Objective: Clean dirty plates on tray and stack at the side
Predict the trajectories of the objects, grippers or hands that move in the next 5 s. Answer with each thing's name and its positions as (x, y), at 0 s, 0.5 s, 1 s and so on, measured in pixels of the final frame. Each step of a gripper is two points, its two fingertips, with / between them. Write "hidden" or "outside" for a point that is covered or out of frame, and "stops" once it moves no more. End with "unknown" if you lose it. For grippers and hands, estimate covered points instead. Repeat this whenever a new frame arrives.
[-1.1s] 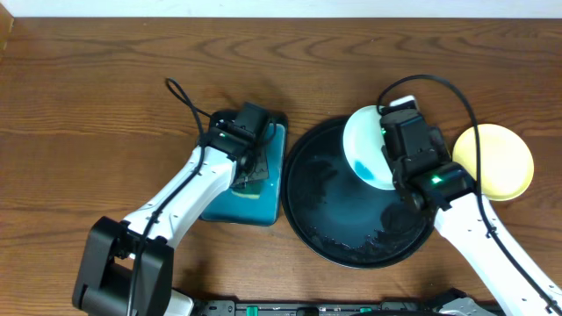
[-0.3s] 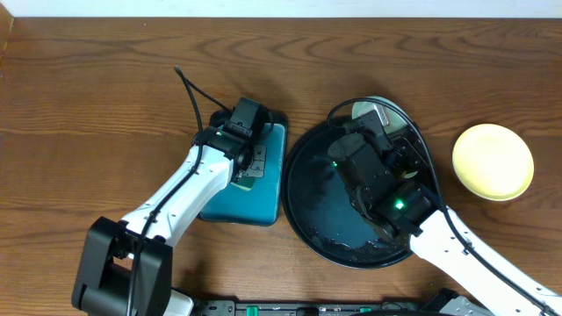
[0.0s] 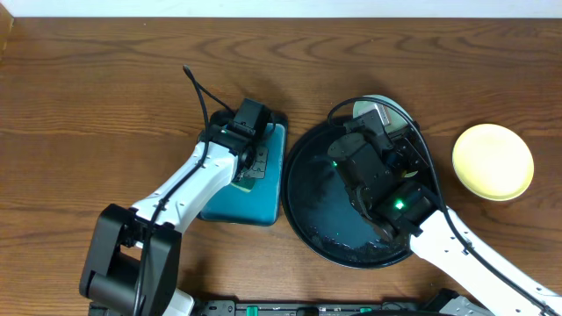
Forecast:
pale green plate: (386, 137) (386, 137) (380, 133) (377, 130) (443, 141) (494, 161) stops
robot's left gripper: (243, 164)/(245, 164) (238, 163)/(250, 164) (201, 153)/(218, 150) (199, 157)/(216, 153) (198, 160)/(216, 156) (198, 161)/(216, 157) (186, 161)/(207, 155) (167, 202)/(198, 189) (151, 197)/(188, 187) (146, 203)/(184, 194) (146, 203)/(184, 194)
robot's right gripper: (415, 125)/(415, 125) (415, 125)/(415, 125) (411, 125)/(411, 125) (409, 127)/(409, 127) (482, 160)/(482, 160) (510, 182)/(523, 214) (442, 145)/(461, 170) (395, 157)/(435, 165) (431, 171)/(483, 177) (435, 179)/(489, 185) (436, 168)/(491, 173)

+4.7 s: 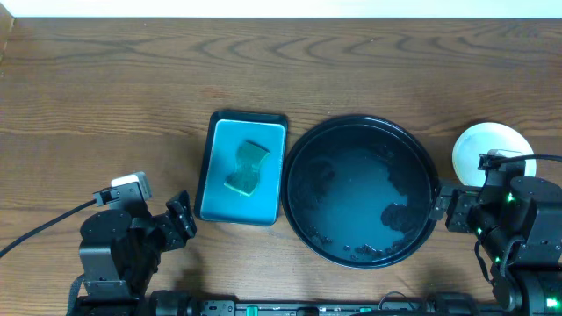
robot's left gripper: (146, 203)/(184, 194) (146, 203)/(184, 194) (146, 203)/(184, 194) (146, 203)/(184, 194) (146, 203)/(184, 194) (146, 206)/(184, 196) (158, 189)/(192, 184) (161, 179)/(198, 179) stops
robot's right gripper: (435, 179)/(489, 185) (438, 161)/(493, 164) (427, 170)/(480, 170) (414, 179)/(462, 180) stops

